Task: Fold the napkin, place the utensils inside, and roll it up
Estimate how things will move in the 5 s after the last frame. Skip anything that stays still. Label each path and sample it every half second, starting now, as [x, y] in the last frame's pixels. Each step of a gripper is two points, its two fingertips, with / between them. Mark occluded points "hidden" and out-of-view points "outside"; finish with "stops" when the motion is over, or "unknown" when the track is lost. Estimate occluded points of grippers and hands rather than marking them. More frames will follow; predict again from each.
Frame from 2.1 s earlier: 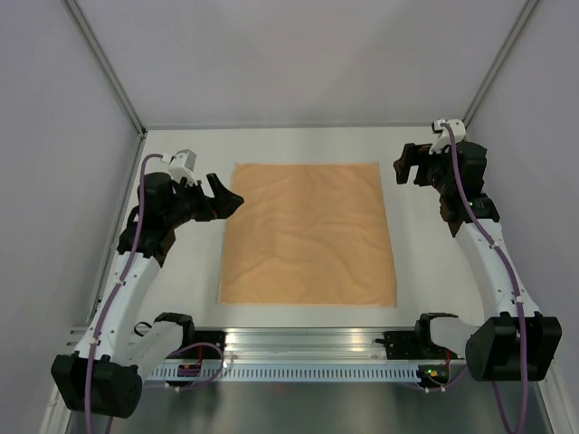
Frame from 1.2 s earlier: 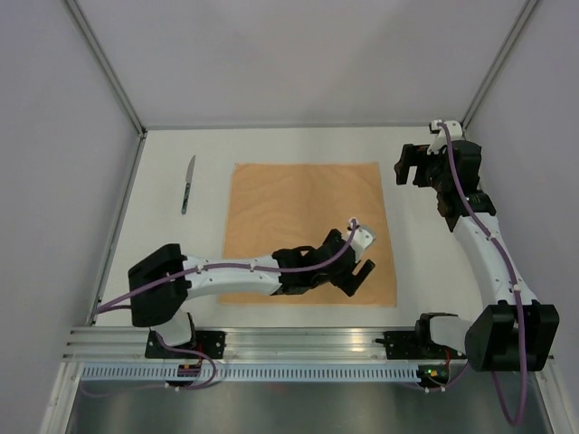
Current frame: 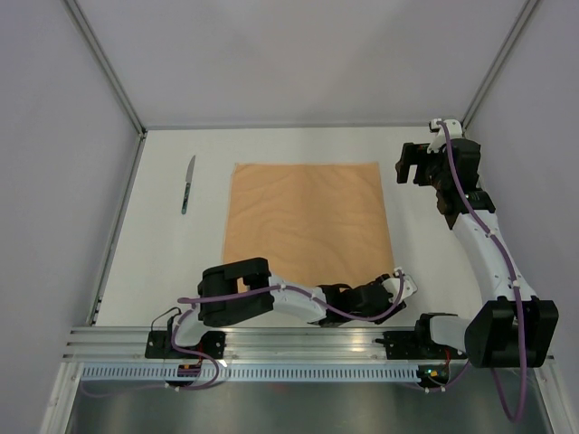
orange cloth napkin: [308, 235] [308, 236] [309, 237] [309, 237] [309, 236] [305, 233] [297, 227] [289, 220] [284, 216] [281, 214] [279, 211]
robot's left gripper: [389, 295]/[397, 308] [392, 301]/[394, 305] [393, 302]/[393, 302] [393, 302]/[393, 302] [394, 297]/[394, 297] [376, 266]/[376, 266] [327, 216]/[327, 216] [286, 194]/[286, 194] [267, 177]/[267, 177] [254, 171]/[254, 171] [253, 165]/[253, 165]

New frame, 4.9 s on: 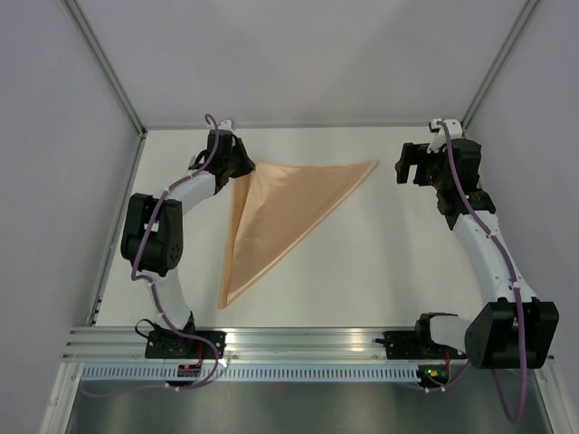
robot's left gripper: [253, 165]/[253, 165] [249, 159]/[249, 159] [247, 161]/[247, 161] [246, 161]/[246, 161] [242, 165]/[248, 163] [222, 165]/[239, 158] [180, 189]/[196, 180] [180, 199]/[194, 191] [183, 196]/[192, 191] [189, 193]/[190, 192] [189, 194]/[189, 194]

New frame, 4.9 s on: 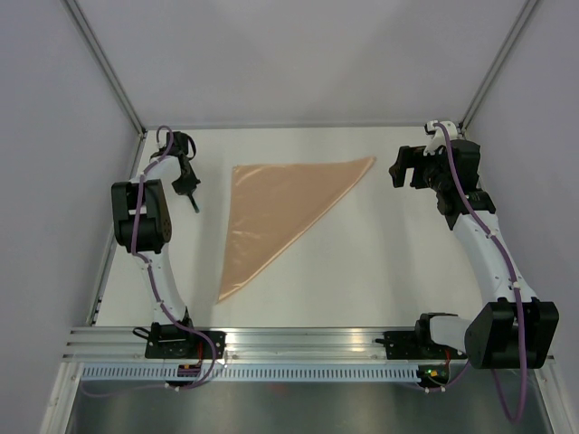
knife with green handle: [186, 185] [189, 173] [266, 180] [296, 206] [301, 224] stops
robot's left gripper: [189, 193]/[189, 193] [192, 180]/[192, 180] [262, 189]/[262, 189] [293, 212]/[293, 212] [295, 230]/[295, 230] stops

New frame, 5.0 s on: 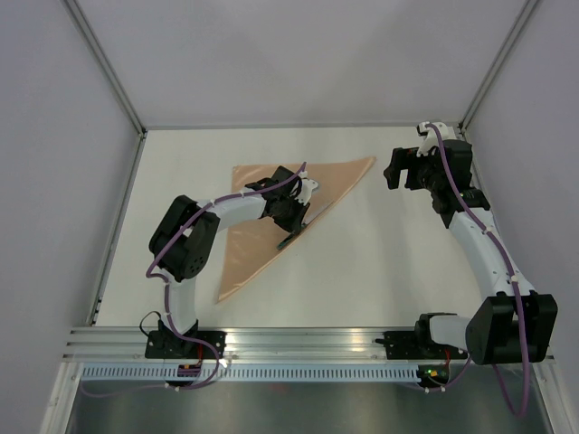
robot's left gripper: [296, 230]/[299, 232] [295, 228]/[301, 232] [295, 220]/[305, 227] [291, 197]/[303, 204] [282, 203]/[296, 209] [281, 203]/[295, 209] [281, 204]/[295, 209] [281, 204]/[295, 209] [281, 205]/[295, 210] [276, 200]/[292, 204] [271, 188]/[288, 192]
robot's right gripper: [386, 171]/[415, 167] [386, 171]/[415, 167] [385, 171]/[414, 167] [366, 161]/[388, 164] [361, 159]/[378, 167] [366, 154]/[378, 163] [369, 156]/[377, 163] [370, 160]/[373, 162] [371, 157]/[371, 157] [352, 145]/[352, 145] [315, 172]/[315, 172]

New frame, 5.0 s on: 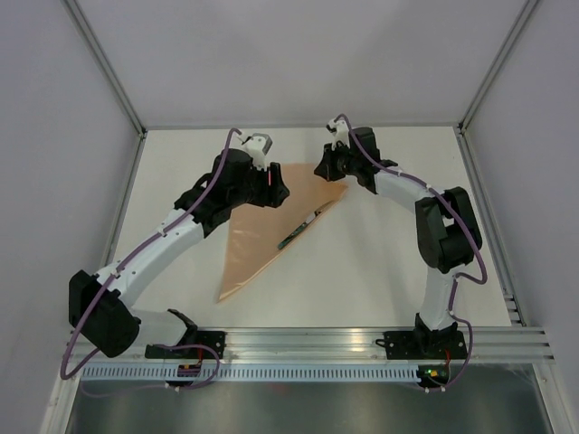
robot's left gripper: [271, 188]/[288, 192] [269, 187]/[286, 191] [268, 187]/[286, 191] [268, 186]/[286, 190] [268, 185]/[286, 189] [265, 183]/[284, 188] [265, 184]/[283, 188] [265, 184]/[284, 188] [265, 185]/[284, 189] [264, 184]/[284, 189] [243, 177]/[267, 182]
robot's right gripper: [317, 171]/[317, 171] [302, 193]/[302, 193] [297, 199]/[297, 199] [295, 201]/[295, 201] [295, 203]/[295, 203] [289, 216]/[289, 216] [291, 227]/[291, 227] [290, 230]/[290, 230] [287, 233]/[291, 228] [283, 240]/[287, 233] [257, 242]/[260, 233]

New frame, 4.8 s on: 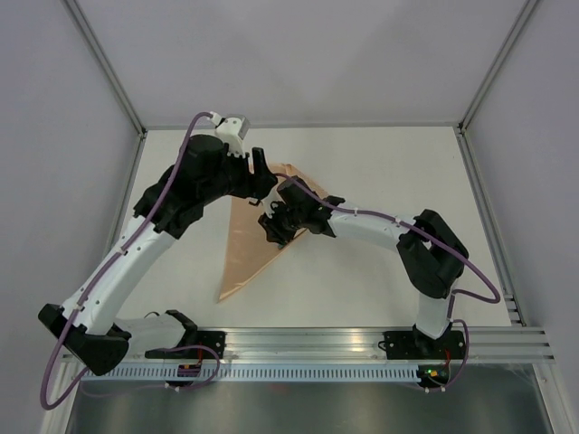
orange cloth napkin: [269, 216] [270, 216] [270, 216] [270, 216] [270, 216] [270, 216] [270, 216] [272, 212] [275, 207] stops
robot's left gripper: [251, 173]/[274, 177] [209, 184]/[236, 186] [166, 163]/[194, 157] [165, 166]/[194, 160] [165, 168]/[193, 160] [164, 168]/[193, 160] [163, 168]/[192, 160] [164, 168]/[193, 160] [173, 161]/[202, 154] [179, 158]/[208, 151] [184, 159]/[213, 152]
robot's right gripper: [268, 239]/[271, 232] [234, 270]/[236, 256] [231, 302]/[230, 287] [230, 310]/[227, 296] [228, 305]/[225, 292] [224, 302]/[222, 293] [223, 296]/[223, 295] [223, 276]/[223, 276] [248, 228]/[248, 228] [272, 203]/[272, 203] [277, 192]/[277, 192]

